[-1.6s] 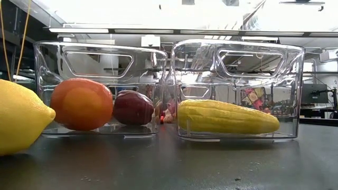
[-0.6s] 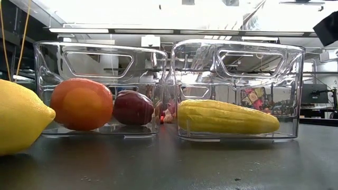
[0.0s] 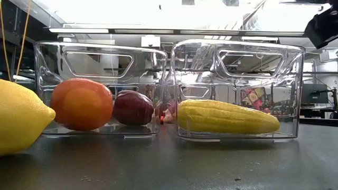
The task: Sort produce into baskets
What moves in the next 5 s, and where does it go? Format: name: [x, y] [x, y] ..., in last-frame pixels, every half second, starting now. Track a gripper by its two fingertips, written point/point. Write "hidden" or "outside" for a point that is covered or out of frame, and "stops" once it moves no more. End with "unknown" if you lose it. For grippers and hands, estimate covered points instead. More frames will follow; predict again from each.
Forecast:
dark red apple: hidden hidden [158, 14] [147, 33] [128, 66] [109, 98] [106, 105] stops
right gripper: outside outside [161, 15]/[147, 1] [156, 21]/[140, 2] [147, 30]/[130, 4] [138, 40]/[119, 6] [157, 40]/[139, 11] [184, 39]/[168, 17] [206, 37]/[191, 20] [205, 34]/[191, 12] [213, 15]/[200, 3]

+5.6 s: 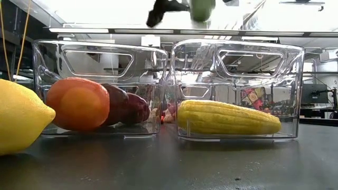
green cucumber: [202, 6] [215, 102] [217, 112] stops
dark avocado: hidden hidden hidden hidden hidden hidden [325, 75] [255, 43] [181, 16] [189, 44] [193, 61]
left gripper: [196, 10]/[207, 0] [178, 13]/[188, 0] outside outside outside outside [101, 12]/[112, 0] [107, 10]/[116, 0] outside outside outside
right gripper: outside [267, 17]/[256, 0] outside outside outside [337, 115]/[337, 111] [333, 91]/[320, 83] [260, 57]/[247, 36] [182, 36]/[169, 4] [198, 51]/[172, 33] [211, 57]/[175, 42]

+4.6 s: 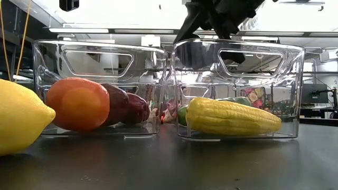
yellow corn cob: [231, 117] [231, 117] [223, 117] stops
dark avocado: [194, 52] [193, 63] [192, 107] stops
red round fruit with green top: [172, 109] [172, 109] [172, 109] [172, 109] [172, 109] [172, 109] [173, 98] [154, 63] [129, 47] [131, 77] [133, 108]
left gripper: outside outside [118, 10]/[126, 0] [148, 68]/[163, 63] [157, 106]/[176, 103] [162, 109]/[177, 106] [166, 100]/[178, 96] [147, 63]/[157, 56] [114, 31]/[121, 20] [97, 23]/[99, 10] [79, 15]/[77, 0]
right gripper: [205, 55]/[176, 41] [212, 57]/[175, 42] [183, 37]/[182, 2] outside outside outside outside outside outside outside outside

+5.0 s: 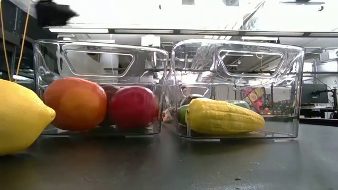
bright red apple: hidden hidden hidden hidden hidden [98, 20] [103, 44] hidden hidden hidden hidden
left gripper: [79, 15]/[77, 0] outside outside outside outside [95, 24]/[106, 10] [99, 46]/[109, 40] [96, 41]/[108, 26] [93, 35]/[107, 12] stops
right gripper: outside outside [186, 4]/[177, 0] [186, 5]/[177, 0] [186, 5]/[177, 0] [183, 4]/[175, 0] [187, 8]/[178, 0] [243, 21]/[231, 12] [298, 34]/[283, 25] outside outside

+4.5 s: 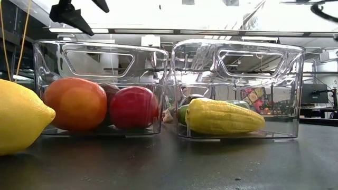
yellow corn cob: [223, 117] [223, 117] [223, 117] [223, 117] [223, 117] [223, 117] [223, 117] [223, 117] [227, 100] [247, 86] [269, 84]
green cucumber: [214, 113] [214, 113] [214, 113] [214, 113] [214, 113] [214, 113] [214, 113] [214, 113] [214, 104] [229, 91] [252, 86]
dark avocado: [194, 108] [194, 108] [194, 108] [194, 108] [194, 108] [194, 108] [194, 108] [194, 108] [192, 104] [203, 97] [221, 93]
pale yellow pear: hidden hidden hidden [164, 0] [131, 7] [130, 22] [124, 64] [131, 92] [138, 100] stops
clear plastic basket: [236, 90] [236, 90] [236, 90] [236, 90] [236, 90] [236, 90] [236, 90] [236, 90] [235, 78] [247, 67] [266, 67]
dark purple eggplant: hidden hidden hidden hidden hidden hidden hidden hidden [193, 111] [207, 110] [227, 108]
right gripper: outside outside outside [166, 5]/[158, 0] [136, 21]/[128, 0] [146, 32]/[134, 3] [192, 39]/[155, 20] [205, 71]/[177, 63] [206, 96]/[189, 94] [207, 95]/[192, 93] [202, 87]/[192, 86]

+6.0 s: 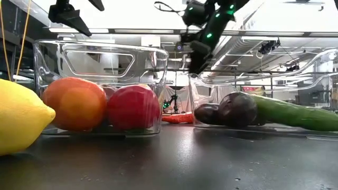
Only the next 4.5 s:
yellow corn cob: [253, 106] [253, 106] [253, 106] [252, 106] [251, 107] [251, 107] [249, 107] [241, 107] [236, 107] [234, 108]
green cucumber: [293, 113] [293, 113] [293, 113] [288, 113] [279, 114] [275, 115] [271, 114] [253, 114] [239, 113] [234, 113]
dark avocado: [238, 110] [238, 110] [238, 110] [228, 109] [216, 109] [212, 109] [210, 109] [200, 108] [192, 108] [190, 109]
clear plastic basket: [283, 98] [283, 98] [283, 98] [278, 96] [270, 92] [267, 91] [264, 91] [252, 92] [242, 93] [238, 93]
dark purple eggplant: [224, 115] [224, 115] [224, 115] [218, 115] [209, 114] [206, 114] [204, 114] [194, 114] [186, 114] [184, 114]
right gripper: [196, 74]/[190, 73] [277, 74]/[269, 73] [322, 78]/[312, 77] [337, 85]/[325, 83] [319, 86]/[296, 73] outside outside outside [333, 78]/[324, 81] outside

